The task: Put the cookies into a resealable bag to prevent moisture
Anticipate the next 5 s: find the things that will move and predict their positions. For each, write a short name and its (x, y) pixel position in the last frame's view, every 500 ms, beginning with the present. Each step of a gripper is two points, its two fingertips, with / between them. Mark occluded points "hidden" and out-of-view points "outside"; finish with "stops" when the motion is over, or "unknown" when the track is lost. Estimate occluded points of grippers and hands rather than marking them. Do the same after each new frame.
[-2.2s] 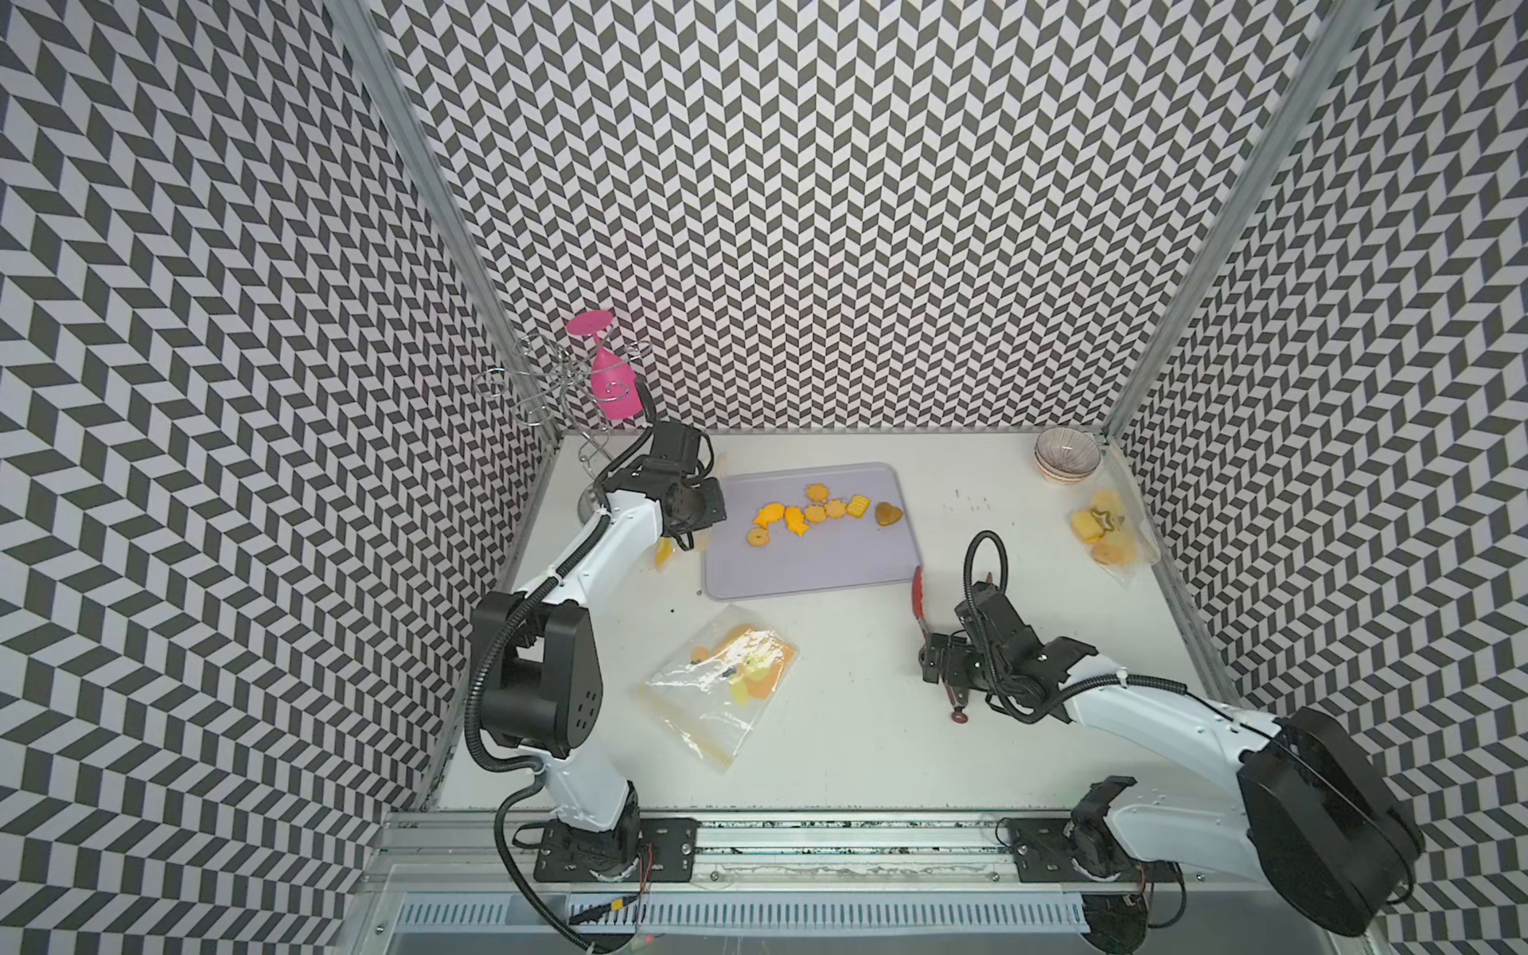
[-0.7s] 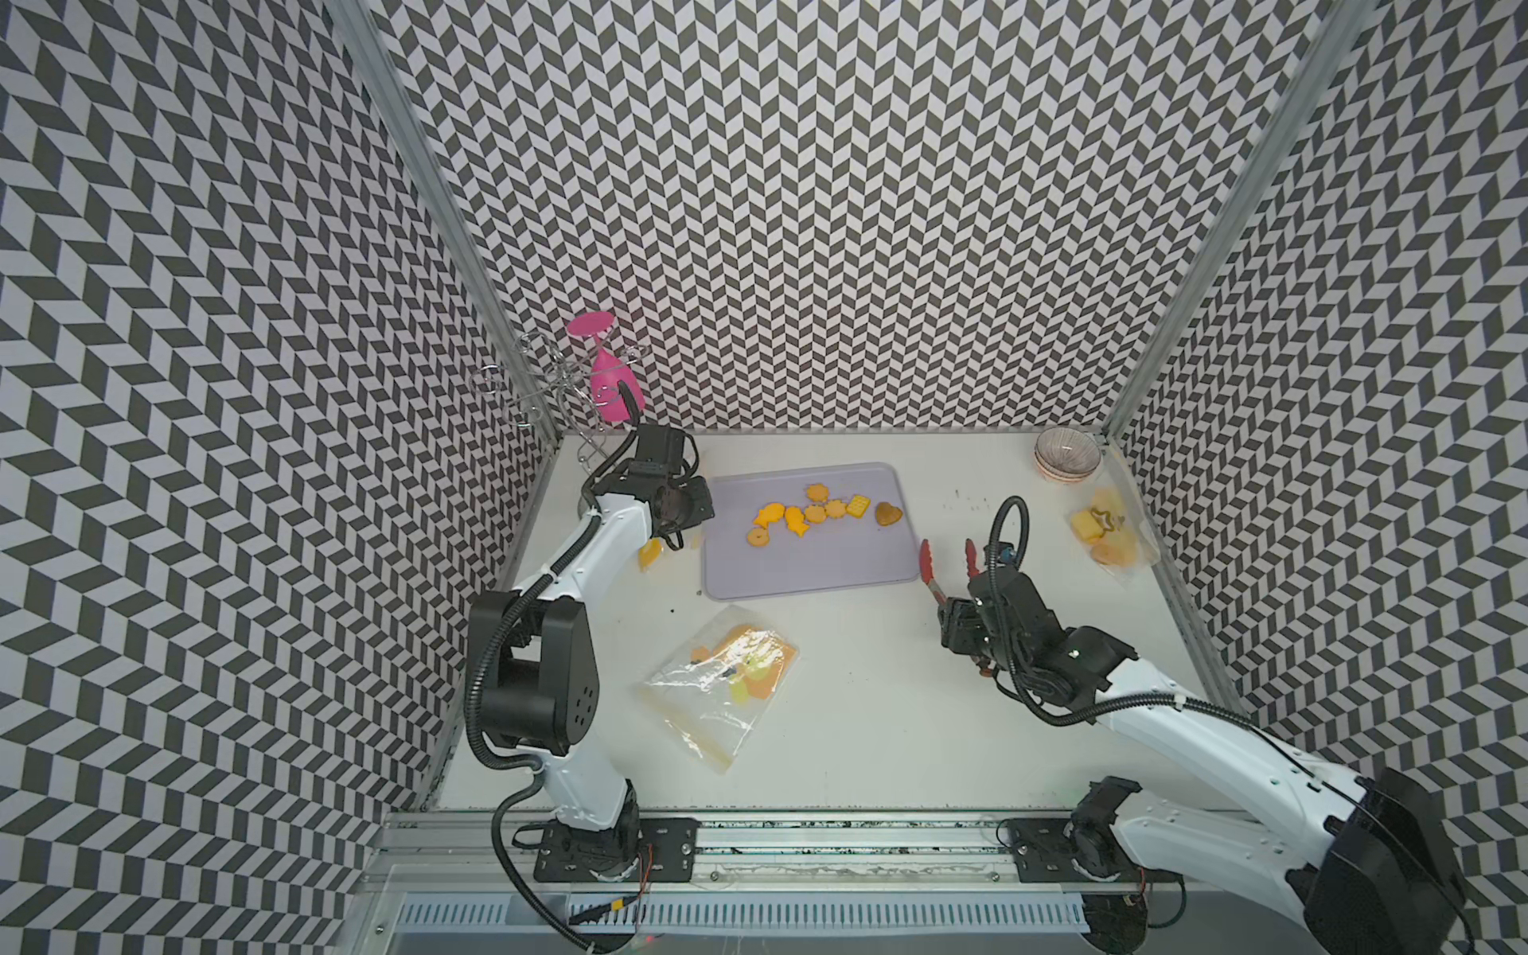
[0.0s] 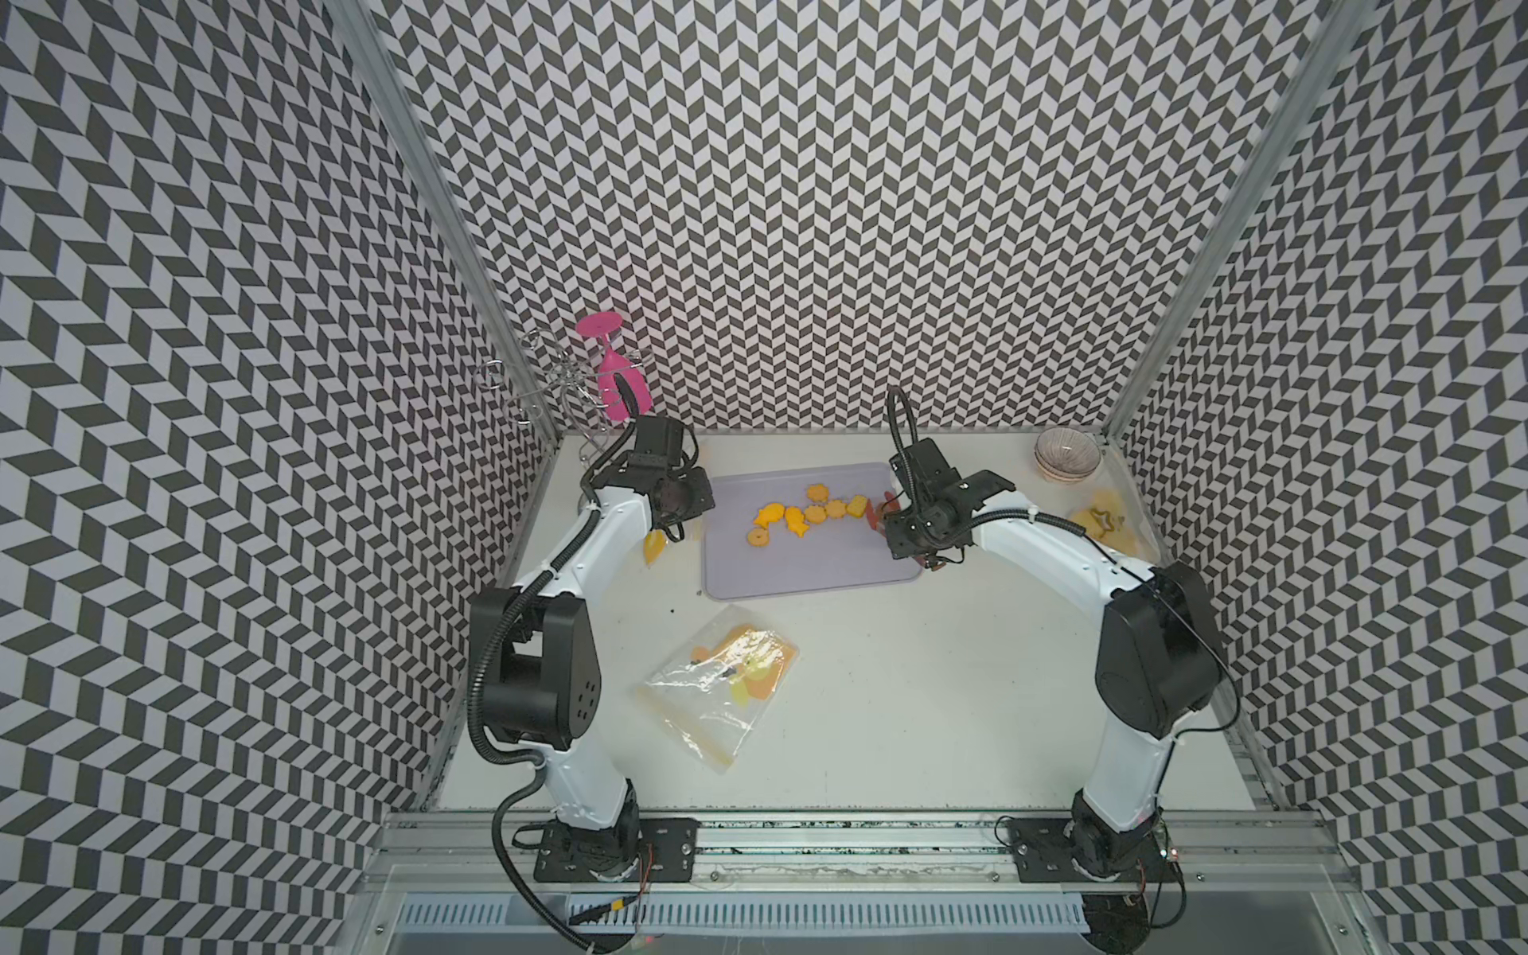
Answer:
red-tipped tongs: (905, 528) (914, 506) (908, 516) (908, 532) (911, 540) (912, 540) (912, 513) (846, 517) (814, 524) (804, 535) (794, 547)
brown heart cookie: (888, 513) (888, 513) (886, 513) (886, 513) (885, 514) (883, 516) (879, 489) (799, 487) (768, 497) (762, 510) (755, 521)
robot's left gripper: (694, 500)/(695, 500) (696, 509)/(697, 509) (696, 509)/(697, 508) (694, 509)/(695, 508) (694, 509)/(695, 508) (698, 508)/(698, 508) (711, 508)/(712, 507) (729, 521)/(730, 521) stops
robot's right gripper: (893, 540)/(919, 534) (900, 520)/(927, 512) (896, 524)/(925, 517) (898, 546)/(927, 539) (902, 555)/(931, 548) (906, 553)/(927, 548) (910, 527)/(928, 523) (851, 528)/(868, 520) (816, 533)/(831, 523) (806, 546)/(820, 534) (805, 552)/(817, 538)

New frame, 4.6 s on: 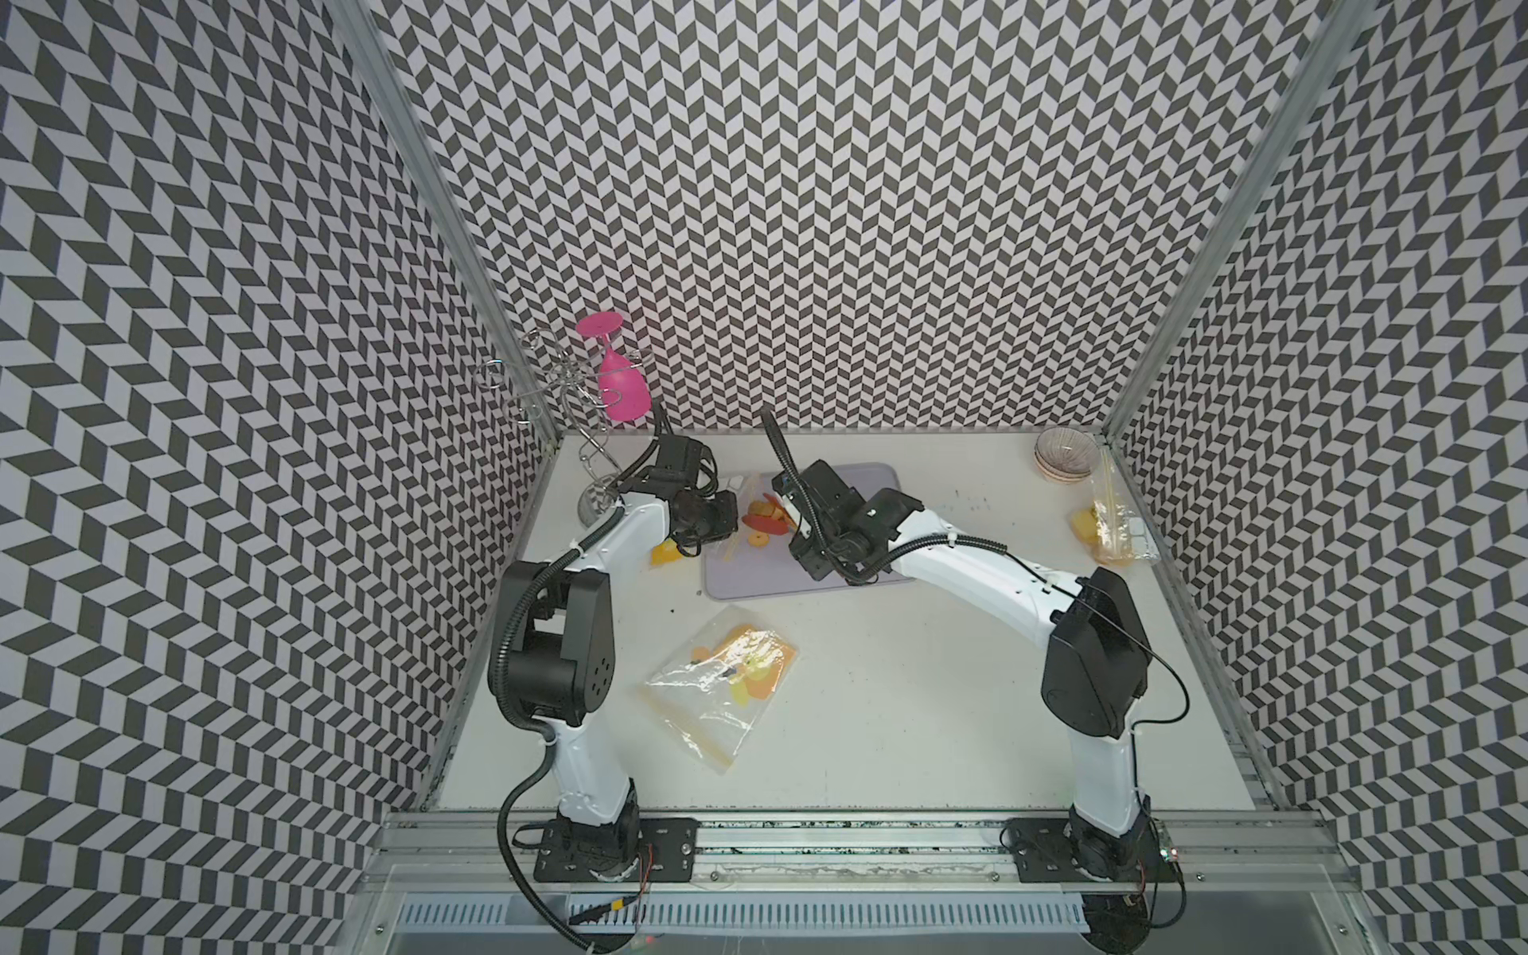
red-tipped tongs: (802, 537) (792, 549) (785, 552) (793, 544) (798, 534) (797, 535) (795, 530) (800, 530) (814, 530) (856, 538) (871, 548)
robot's left gripper: (736, 526)/(737, 526) (737, 526)/(738, 526) (744, 525)/(744, 525) (745, 522)/(746, 522) (744, 520)/(745, 520) (740, 516)/(740, 516) (742, 517)/(742, 516) (741, 516)/(742, 516) (737, 516)/(738, 516) (713, 508)/(714, 508) (709, 501)/(709, 501)
robot's right gripper: (807, 547)/(821, 535) (803, 554)/(815, 540) (794, 556)/(805, 542) (786, 547)/(798, 536) (799, 535)/(811, 527) (805, 538)/(816, 529) (784, 536)/(809, 520) (780, 538)/(810, 520) (806, 540)/(830, 525) (849, 556)/(874, 547) (867, 552)/(894, 548)

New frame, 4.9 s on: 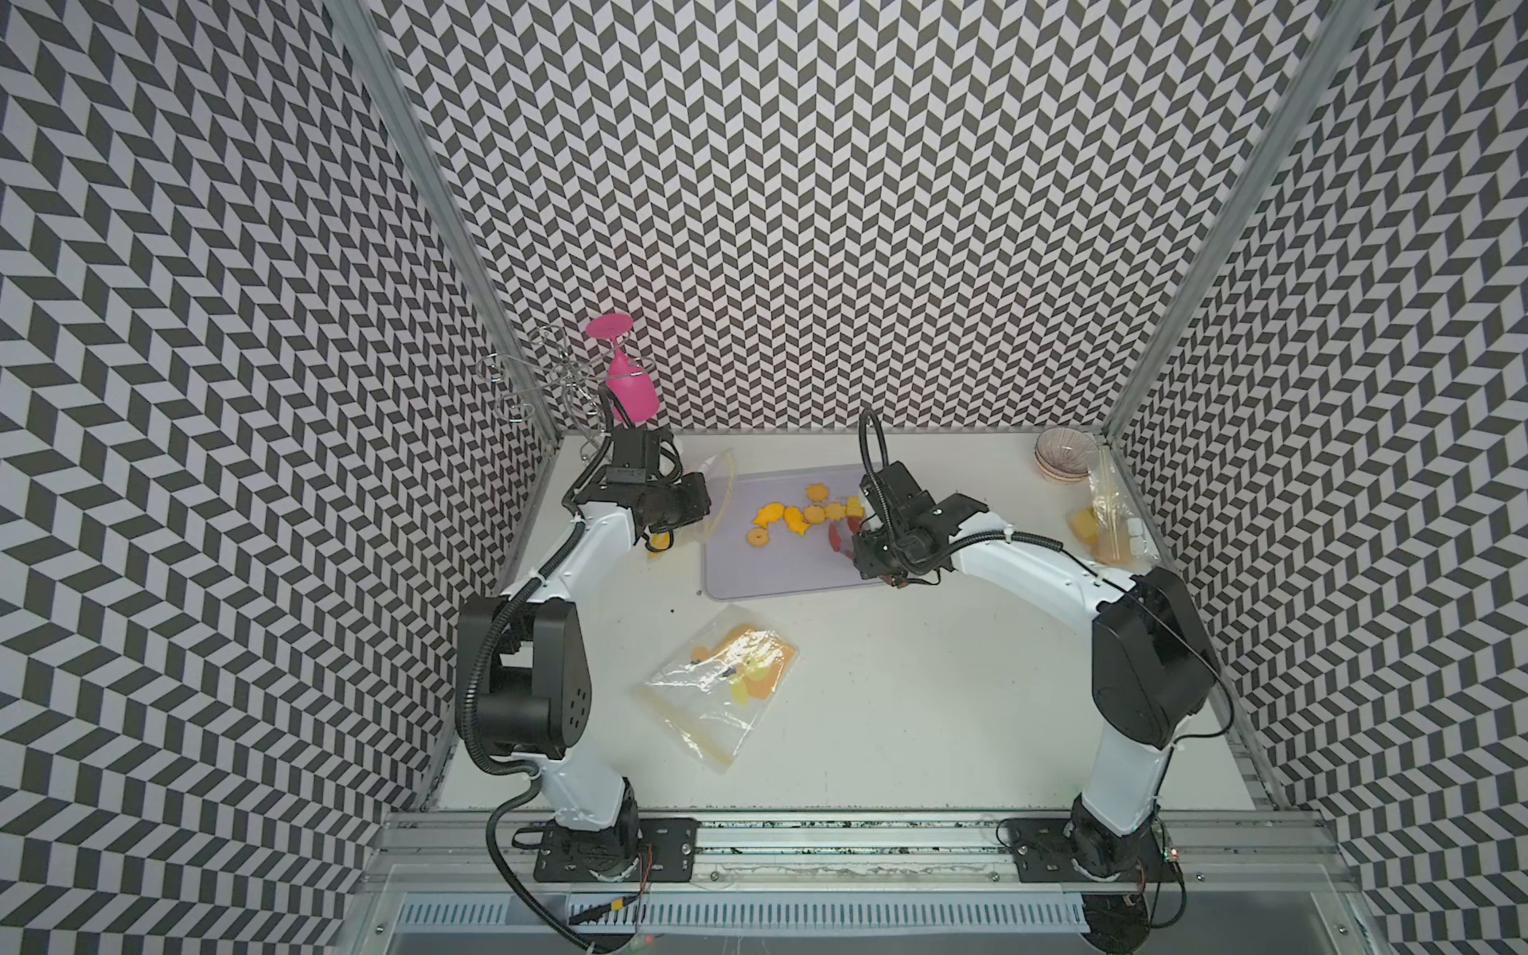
red-tipped tongs: (869, 549) (877, 541) (873, 534) (877, 531) (858, 526) (831, 521) (805, 517) (790, 533) (780, 546) (782, 539) (804, 533)
yellow square cookie: (857, 506) (857, 506) (857, 504) (859, 504) (832, 499) (798, 494) (764, 488) (749, 508) (741, 520) stops
robot's right gripper: (858, 558)/(884, 553) (870, 550)/(900, 545) (863, 542)/(893, 536) (869, 540)/(896, 534) (881, 521)/(904, 516) (850, 510)/(869, 503) (797, 512)/(814, 498) (791, 535)/(805, 518) (781, 544)/(793, 527) (769, 540)/(792, 510) (800, 549)/(823, 527)

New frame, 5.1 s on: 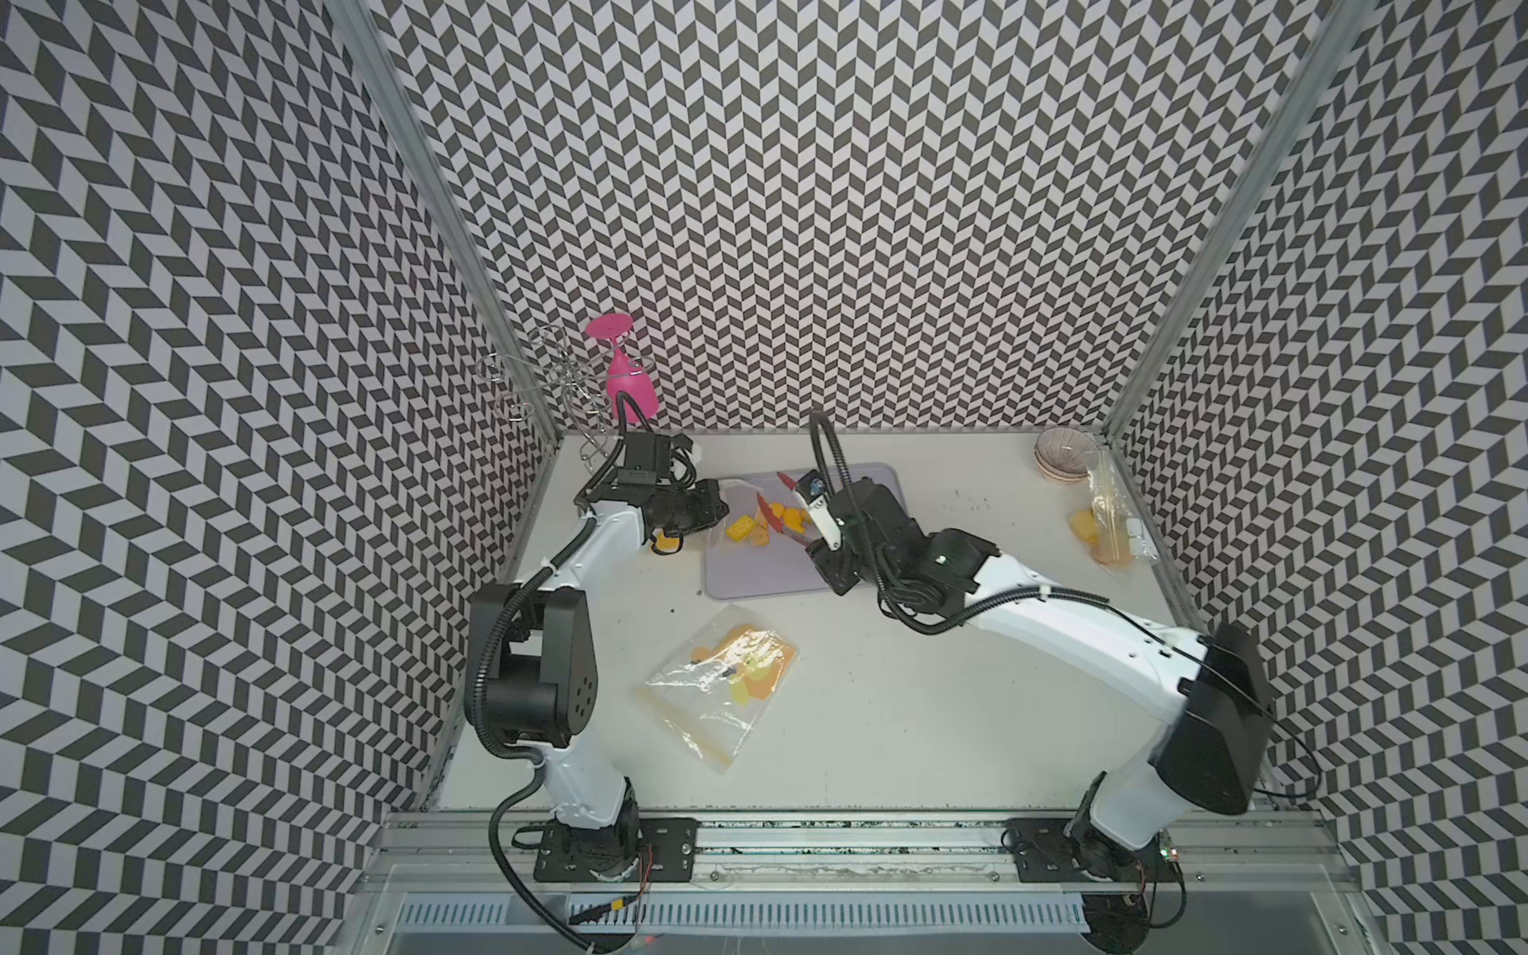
red-tipped tongs: (809, 532) (859, 540) (836, 556) (824, 549) (839, 549) (828, 522) (797, 527) (785, 526) (781, 525) (814, 536) (822, 551)
yellow fish-shaped cookie: (795, 520) (795, 520) (795, 520) (795, 520) (803, 526) (780, 491) (747, 502) (734, 515) (714, 535) (706, 534) (697, 532)
robot's left gripper: (729, 509)/(729, 509) (718, 502)/(719, 502) (715, 498)/(716, 497) (715, 498)/(716, 497) (718, 498)/(719, 498) (729, 506)/(730, 505) (730, 506)/(730, 505) (732, 506)/(733, 506) (732, 506)/(733, 506) (714, 502)/(715, 501) (703, 489)/(703, 488)
robot's right gripper: (812, 545)/(838, 524) (852, 554)/(878, 543) (830, 572)/(856, 560) (816, 561)/(837, 552) (845, 551)/(861, 544) (822, 532)/(837, 523) (798, 537)/(812, 528) (774, 530)/(789, 521) (772, 533)/(792, 521) (824, 536)/(846, 524) (816, 577)/(838, 564)

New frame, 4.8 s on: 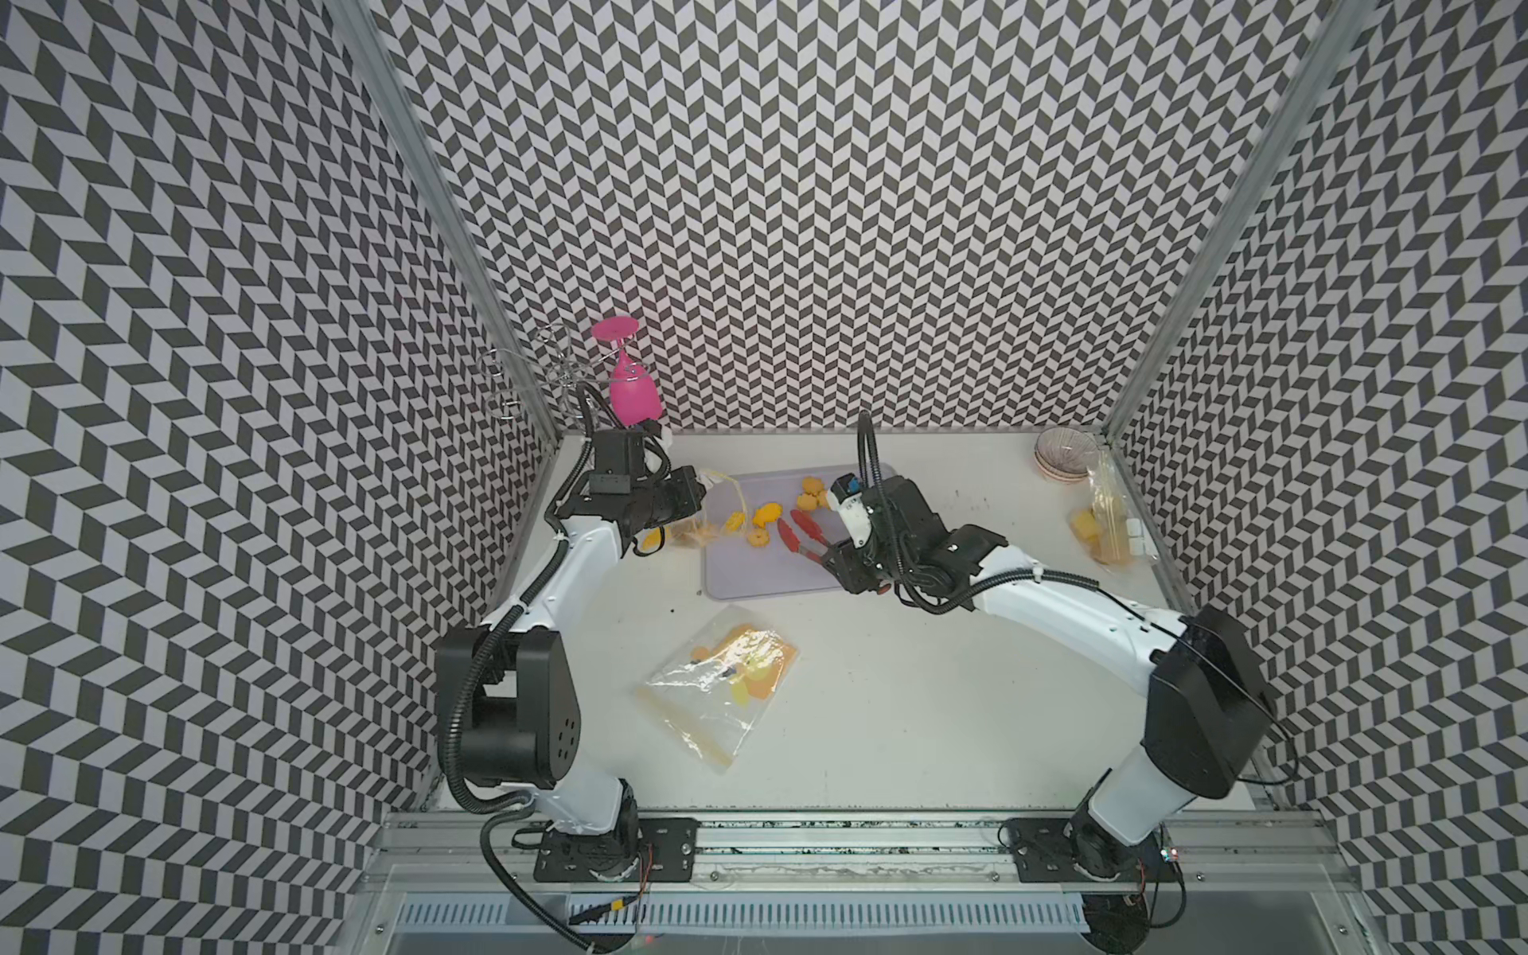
red-tipped tongs: (828, 549) (812, 554) (795, 559) (811, 542) (826, 525) (794, 536) (780, 534) (807, 547) (868, 590) (928, 632) (953, 649)
clear resealable bag: (690, 511) (690, 511) (690, 511) (694, 512) (697, 513) (698, 513) (700, 513) (703, 513) (704, 511) (706, 509) (724, 505)
brown heart cookie: (680, 530) (680, 530) (680, 530) (685, 531) (690, 532) (690, 532) (690, 532) (691, 532) (694, 531) (696, 530) (711, 526)
yellow fish-shaped cookie: (697, 532) (697, 532) (697, 532) (701, 535) (704, 537) (704, 537) (704, 537) (706, 537) (709, 535) (713, 533) (729, 532)
orange ring cookie: (757, 537) (757, 537) (757, 537) (765, 513) (773, 489) (747, 509) (731, 522) (723, 527) (722, 525) (721, 524) (736, 519)
robot's left gripper: (704, 489)/(704, 489) (701, 489)/(702, 489) (700, 488)/(700, 488) (705, 491)/(706, 491) (719, 498)/(719, 498) (721, 499)/(722, 498) (724, 499)/(724, 499) (723, 499)/(723, 499) (719, 499)/(720, 499) (717, 495)/(717, 494) (741, 467)/(741, 467)
robot's right gripper: (823, 561)/(844, 550) (802, 575)/(827, 560) (788, 570)/(808, 557) (822, 565)/(840, 555) (823, 536)/(841, 524) (794, 549)/(808, 539) (770, 547)/(791, 532) (799, 555)/(817, 541) (899, 605)/(920, 600) (940, 649)/(966, 650) (935, 642)/(989, 651)

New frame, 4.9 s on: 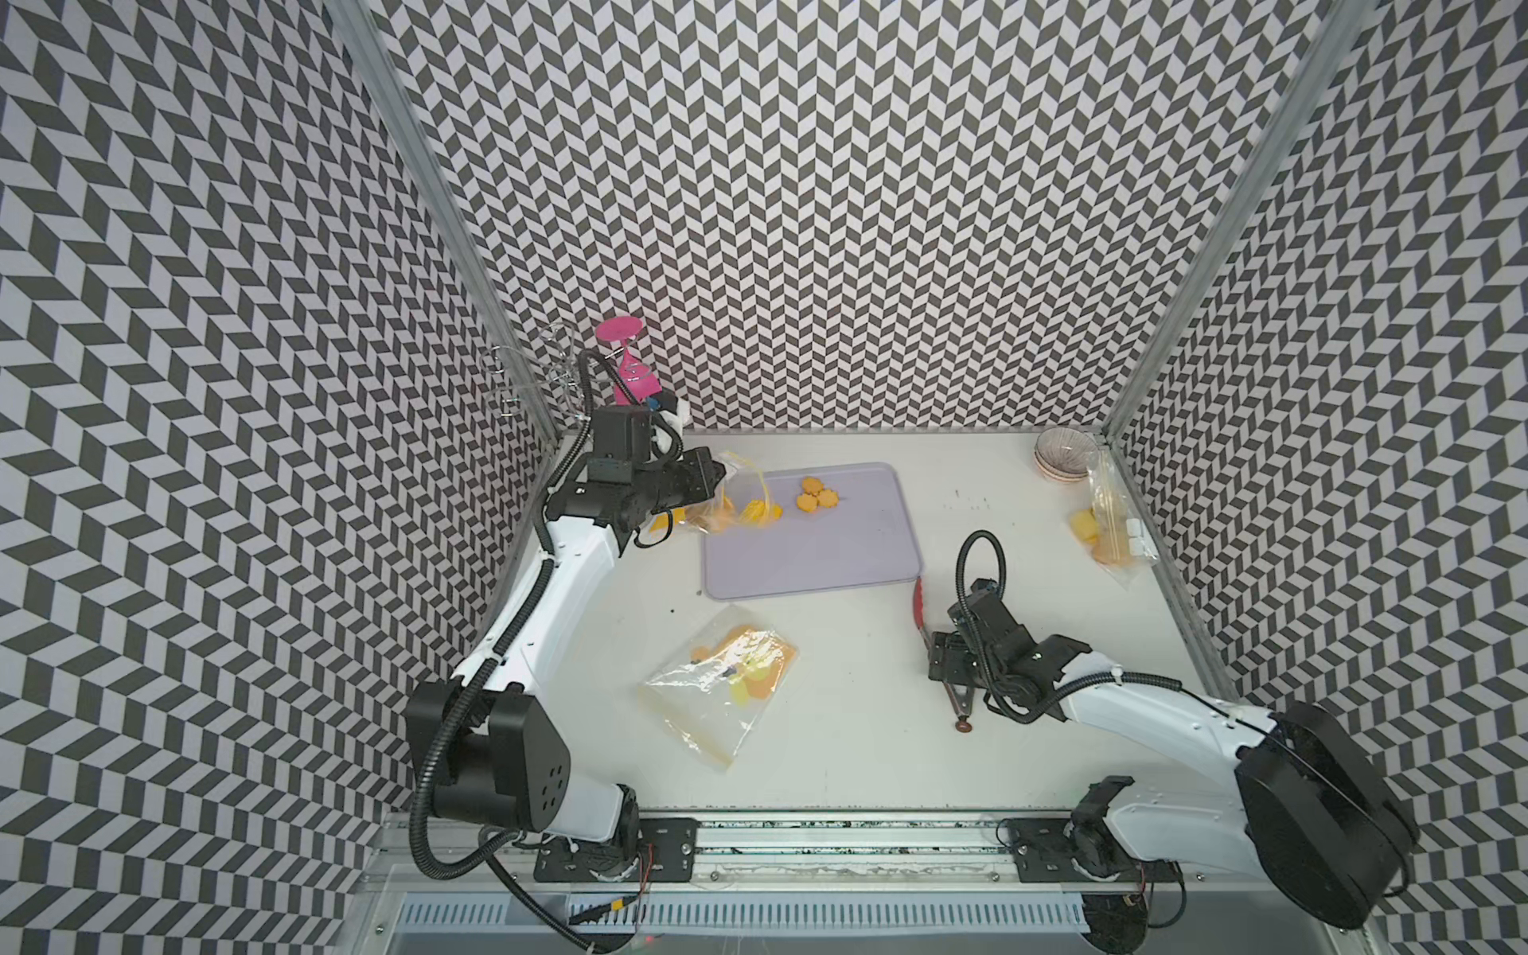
clear resealable bag: (714, 494) (765, 547) (816, 601) (823, 605) (831, 604) (854, 603) (877, 602) stops
brown heart cookie: (700, 516) (758, 569) (817, 622) (825, 627) (831, 627) (850, 629) (869, 632) stops
yellow square cookie: (752, 513) (794, 568) (837, 622) (839, 626) (845, 624) (862, 627) (879, 629) stops
yellow fish-shaped cookie: (719, 520) (770, 577) (821, 633) (828, 639) (833, 638) (849, 639) (865, 640) stops
orange ring cookie: (726, 509) (775, 560) (823, 611) (830, 615) (836, 615) (856, 617) (875, 620) stops
robot's left gripper: (725, 470)/(726, 470) (835, 504)/(836, 504) (841, 585)/(842, 586) (829, 575)/(830, 575) (833, 574)/(833, 574) (842, 575)/(843, 575) (818, 557)/(866, 574) (813, 586)/(857, 617) (830, 593)/(862, 619) (841, 591)/(862, 610) (854, 593)/(861, 599)
robot's right gripper: (933, 652)/(985, 660) (961, 580)/(1017, 587) (941, 586)/(990, 584) (885, 602)/(920, 606) (853, 613)/(881, 618) (881, 600)/(883, 600) (914, 575)/(915, 576) (912, 550)/(913, 551) stops

